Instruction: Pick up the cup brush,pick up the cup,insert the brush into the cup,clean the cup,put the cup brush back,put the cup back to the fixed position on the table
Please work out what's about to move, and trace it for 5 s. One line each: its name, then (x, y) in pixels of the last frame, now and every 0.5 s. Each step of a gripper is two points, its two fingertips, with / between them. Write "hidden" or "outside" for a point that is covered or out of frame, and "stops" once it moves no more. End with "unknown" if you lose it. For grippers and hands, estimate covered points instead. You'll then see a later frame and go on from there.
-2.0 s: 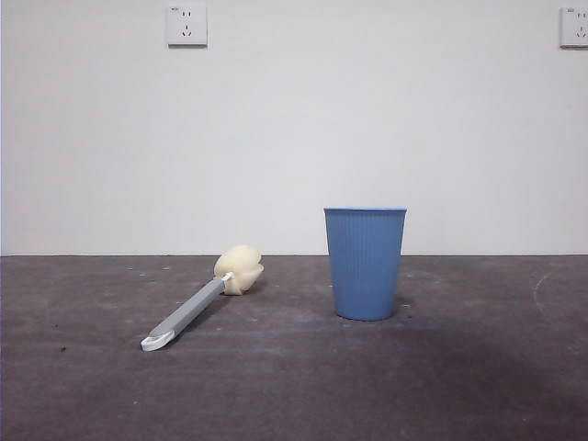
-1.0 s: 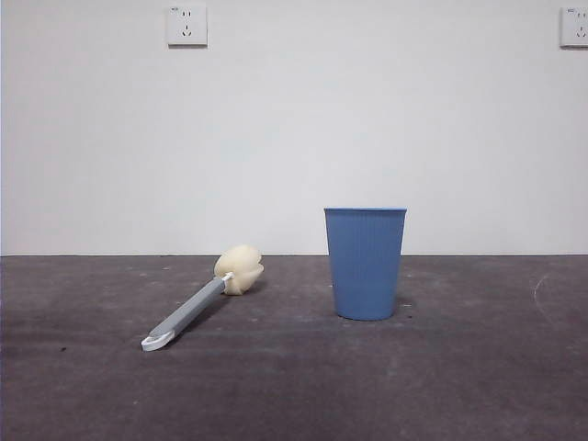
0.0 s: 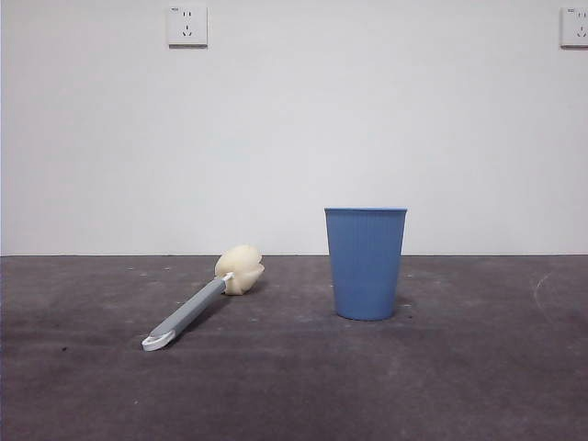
sponge cup brush with grey handle: (203, 298) (203, 298) (203, 298) (203, 298) (204, 298) (207, 295) (207, 260) (166, 123) (108, 40) stops
left gripper: outside (97, 179)/(179, 164) (128, 280)/(215, 284) (124, 320)/(215, 329) (132, 327)/(215, 337) (161, 326)/(185, 333) (152, 283)/(176, 293) (96, 140)/(117, 148) (27, 55)/(36, 62) (22, 56)/(30, 62) (22, 56)/(30, 62)
right gripper: outside outside outside outside outside outside outside outside (414, 200)/(481, 245) (354, 267)/(417, 280) (332, 276)/(387, 283)

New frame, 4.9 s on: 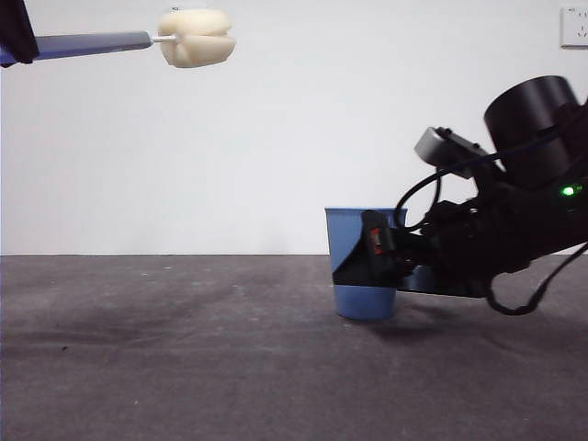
sponge cup brush with grey handle: (108, 41) (108, 42) (112, 65) (136, 130) (179, 152) (231, 182) (269, 215) (181, 213) (218, 207) (219, 223) (169, 213)
blue ribbed cup: (365, 263) (366, 259) (379, 249) (446, 207) (466, 173) (456, 184) (418, 211) (407, 213) (404, 213) stops
left gripper: (22, 56)/(30, 62) (22, 56)/(30, 62) (9, 74)/(16, 80) (2, 130)/(5, 137) (28, 157)/(33, 164) (98, 193)/(103, 201) (148, 222)/(154, 231) (16, 214)/(17, 223) (72, 202)/(77, 210) (73, 232)/(79, 241) outside
right gripper: (334, 278)/(390, 286) (328, 266)/(372, 274) (344, 263)/(388, 268) (426, 243)/(452, 232) (471, 222)/(458, 206) (475, 237)/(446, 221) (448, 267)/(419, 248) (433, 272)/(407, 252) (432, 272)/(406, 252) (429, 274)/(403, 253) (427, 275)/(402, 254)

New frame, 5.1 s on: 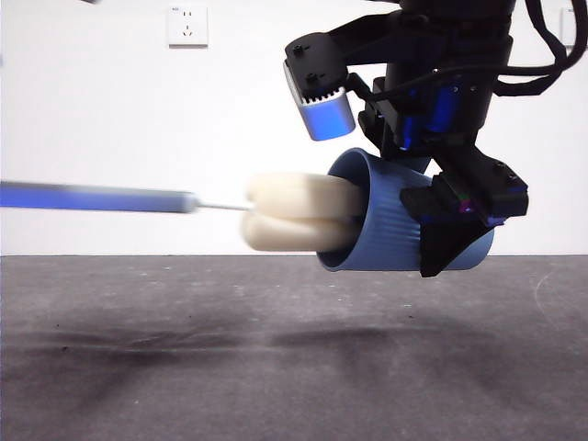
sponge cup brush with grey handle: (142, 203) (93, 96) (152, 189) (196, 274) (205, 301) stops
blue ribbed cup: (402, 213) (390, 175) hidden hidden hidden hidden (388, 44) (389, 190) (378, 249) (383, 267) (385, 267)
left gripper: outside outside (87, 223)/(107, 230) (149, 309)/(176, 316) (161, 334)/(194, 337) (153, 305)/(220, 293) (96, 142)/(168, 115) (18, 74)/(90, 38) (7, 80)/(78, 46) stops
right gripper: (427, 275)/(402, 254) (373, 227)/(390, 213) outside outside outside outside (339, 55)/(421, 59) (348, 211)/(415, 209) (339, 260)/(400, 263) (343, 282)/(407, 284) (347, 309)/(420, 309)

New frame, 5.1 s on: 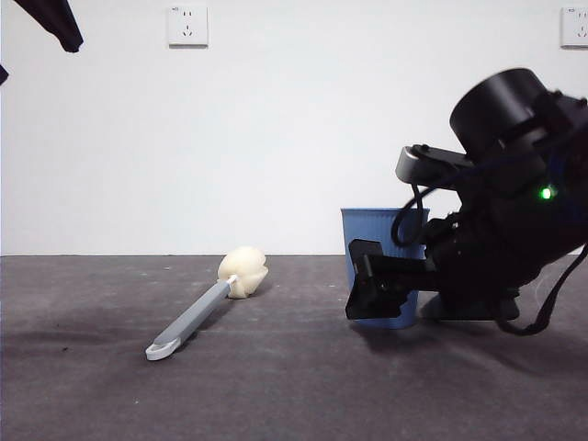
left gripper: (4, 78)/(75, 49) (4, 78)/(76, 48) (19, 81)/(83, 40) (45, 65)/(60, 55) (42, 54)/(50, 49) (32, 41)/(40, 38) outside outside outside outside outside
right gripper: (348, 314)/(423, 314) (421, 204)/(506, 225) outside outside outside outside outside outside outside outside outside

